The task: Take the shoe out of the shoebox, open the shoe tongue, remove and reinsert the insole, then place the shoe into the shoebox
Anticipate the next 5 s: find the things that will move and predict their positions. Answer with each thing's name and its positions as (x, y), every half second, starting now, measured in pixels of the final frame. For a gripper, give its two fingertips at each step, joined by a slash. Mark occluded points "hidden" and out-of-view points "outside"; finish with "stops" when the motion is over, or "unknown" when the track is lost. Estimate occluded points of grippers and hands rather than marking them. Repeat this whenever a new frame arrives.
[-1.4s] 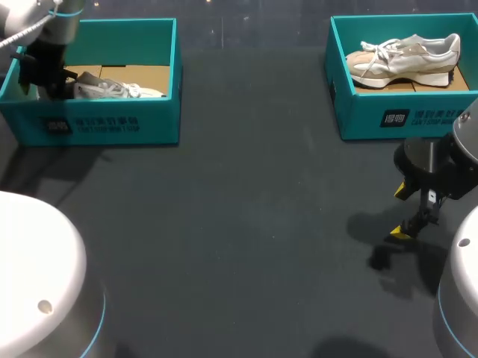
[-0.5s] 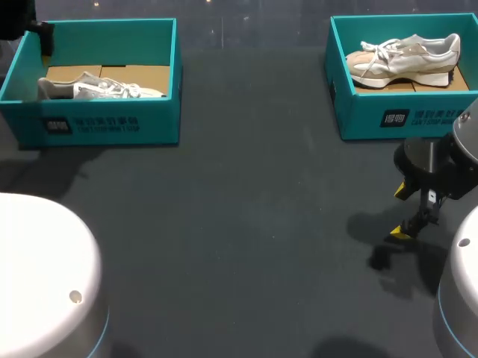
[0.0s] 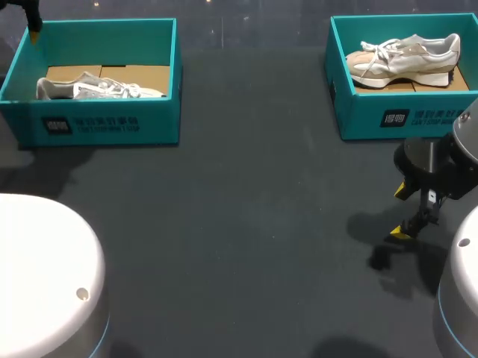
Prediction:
robot's right gripper: (395, 237)/(398, 202) (395, 234)/(398, 199) (407, 169)/(419, 137) (425, 121)/(442, 93) (437, 107)/(461, 82) (445, 63)/(476, 47) (447, 48)/outside (442, 33)/(477, 21) (439, 31)/(475, 20) (440, 37)/(475, 30) (437, 41)/(472, 34)

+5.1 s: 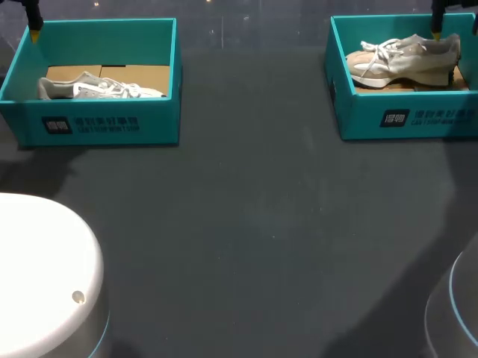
white and beige sneaker: (404, 62) (404, 62) (404, 62) (404, 62) (404, 62) (404, 62) (404, 62) (402, 60) (406, 46) (411, 31) (414, 10)
robot's right gripper: (438, 41)/(472, 35) (437, 46)/(471, 40) (440, 51)/(469, 48) (440, 59)/(462, 57) (440, 64)/(461, 63) (440, 64)/(461, 63) (440, 63)/(462, 62) (447, 64)/(455, 63) (451, 56)/(457, 56) (464, 36)/(470, 35) (475, 10)/outside

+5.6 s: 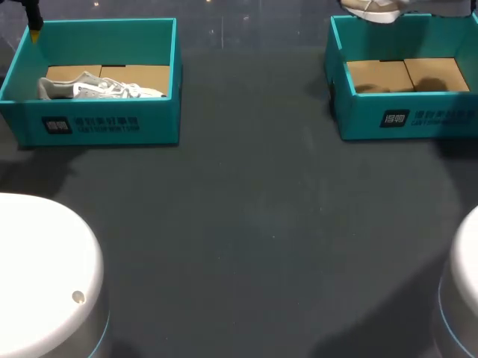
white and beige sneaker: (406, 1) (374, 10) (326, 45) (296, 81) (286, 106) (267, 155) (255, 178) (250, 203) (244, 225) (238, 236) (239, 237)
robot's right gripper: outside (447, 0)/outside (400, 40)/(408, 39) (373, 71)/(382, 69) (375, 81)/(383, 79) (337, 154)/(345, 153) (333, 163)/(341, 161) (322, 195)/(330, 194) (318, 218)/(325, 218) (310, 232)/(317, 231) (308, 234)/(315, 234)

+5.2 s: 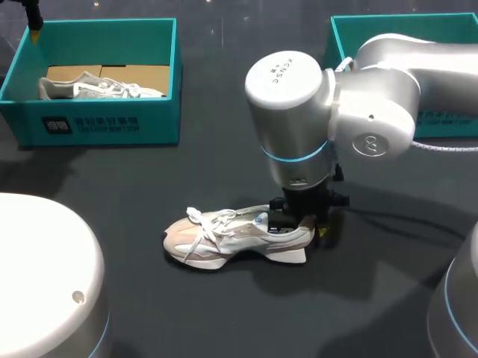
robot's right gripper: (310, 234)/(317, 234) (310, 235)/(317, 234) (305, 235)/(320, 234) (282, 220)/(325, 215) (295, 216)/(334, 201) (323, 220)/(351, 197) (345, 226)/(355, 200) (360, 248)/(366, 214) (364, 252)/(371, 216) (366, 251)/(368, 215) (357, 253)/(357, 218)

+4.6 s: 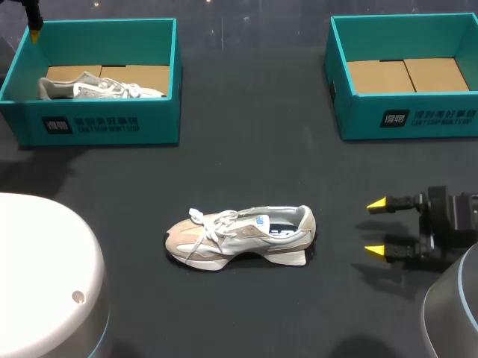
robot's right gripper: (365, 251)/(368, 215) (352, 252)/(352, 217) (334, 254)/(336, 219) (322, 253)/(324, 219) (309, 254)/(310, 220) (300, 256)/(300, 222) (291, 257)/(290, 223) (284, 256)/(282, 222) (283, 253)/(281, 222) (287, 251)/(285, 220) (288, 250)/(285, 219)

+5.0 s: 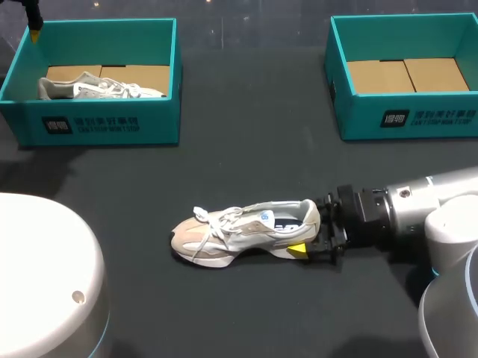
robot's left gripper: (31, 40)/outside (45, 43)/outside (73, 56)/(32, 71) (70, 52)/(34, 71) (95, 82)/(78, 109) (130, 100)/(137, 129) (137, 104)/(147, 132) (161, 133)/(192, 155) (180, 149)/(219, 167) (195, 180)/(241, 193) (214, 191)/(261, 201)

